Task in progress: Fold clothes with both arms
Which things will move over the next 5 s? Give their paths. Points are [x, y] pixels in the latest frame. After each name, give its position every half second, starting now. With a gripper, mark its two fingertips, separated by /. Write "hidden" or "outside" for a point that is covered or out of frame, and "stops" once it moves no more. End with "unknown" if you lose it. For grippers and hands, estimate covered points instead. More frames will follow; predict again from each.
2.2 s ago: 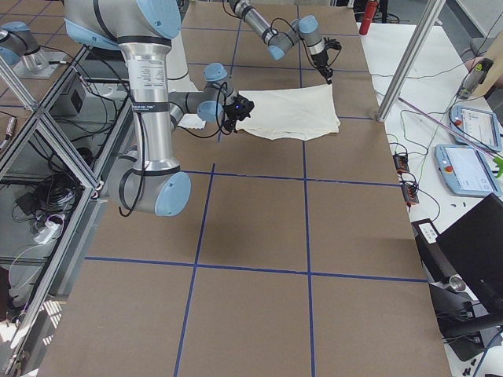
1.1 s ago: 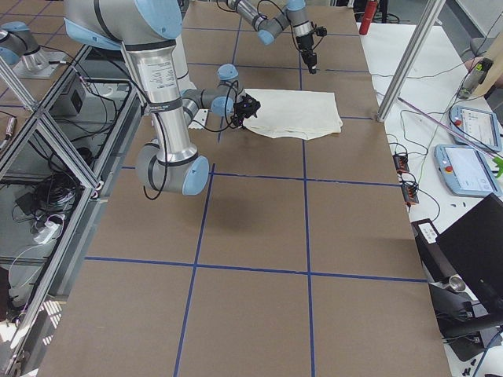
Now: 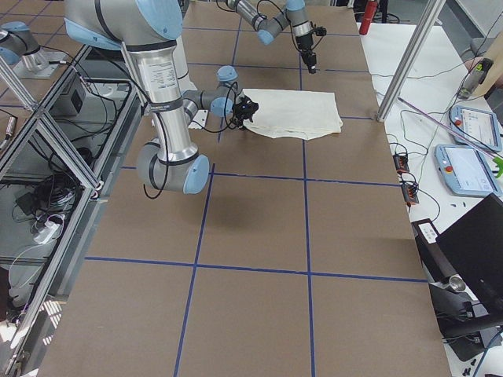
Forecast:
cream cloth garment: [290, 113] [290, 114] [289, 115] [287, 115] [286, 115] [286, 115] [285, 115] [282, 115] [279, 114] stops
robot's left gripper: [312, 74]/[314, 74] [309, 72]/[312, 73] [285, 76]/[288, 76] [250, 88]/[253, 89] [238, 92]/[242, 94] [235, 93]/[239, 96] [235, 93]/[238, 95] [237, 92]/[237, 92] [225, 83]/[225, 83] [224, 73]/[224, 73] [254, 70]/[254, 70]
robot's right gripper: [252, 121]/[244, 129] [250, 123]/[249, 123] [246, 121]/[245, 122] [241, 122]/[240, 122] [241, 122]/[240, 122] [241, 121]/[240, 122] [241, 121]/[240, 121] [241, 121]/[240, 122] [238, 120]/[237, 120] [238, 109]/[238, 109] [266, 104]/[265, 104]

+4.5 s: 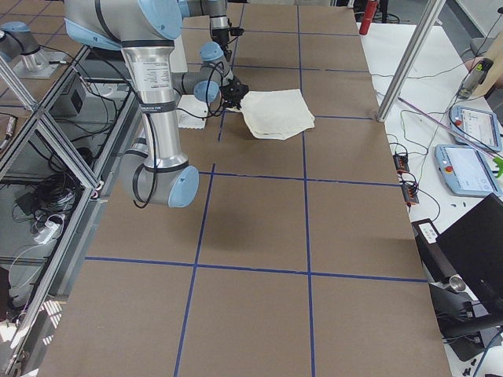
cream cloth garment: [273, 112] [277, 112] [282, 113] [285, 113] stops
robot's left gripper: [227, 73]/[227, 73] [256, 70]/[256, 70] [275, 76]/[275, 76] [294, 83]/[294, 83] [309, 85]/[311, 86] [304, 80]/[305, 80] [290, 82]/[291, 83] [276, 90]/[276, 90] [265, 94]/[265, 94] [252, 96]/[252, 96] [247, 94]/[247, 94]
robot's right gripper: [240, 108]/[240, 109] [268, 104]/[268, 104] [288, 108]/[287, 109] [301, 118]/[300, 119] [317, 115]/[311, 122] [313, 103]/[302, 115] [304, 111]/[296, 119] [301, 117]/[301, 117] stops

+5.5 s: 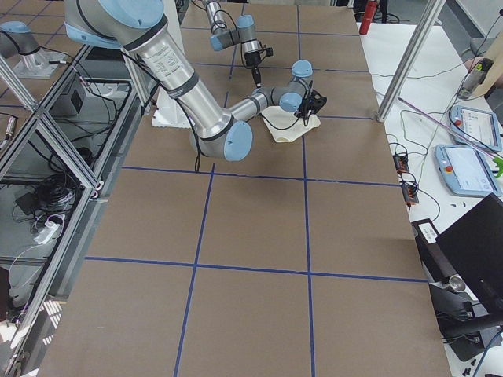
robot's left gripper: [260, 92]/[260, 92] [266, 97]/[266, 97] [268, 97]/[268, 97] [266, 93]/[266, 93] [269, 78]/[269, 78] [285, 50]/[285, 50] [300, 16]/[300, 16] [302, 1]/[302, 1] outside outside outside
robot's right gripper: [305, 118]/[305, 118] [306, 118]/[306, 118] [306, 118]/[306, 118] [307, 118]/[307, 118] [310, 117]/[305, 123] [314, 134]/[303, 150] [298, 185]/[295, 207] [275, 221]/[274, 247] [269, 223]/[268, 250] [269, 220]/[269, 246] [272, 218]/[272, 244]

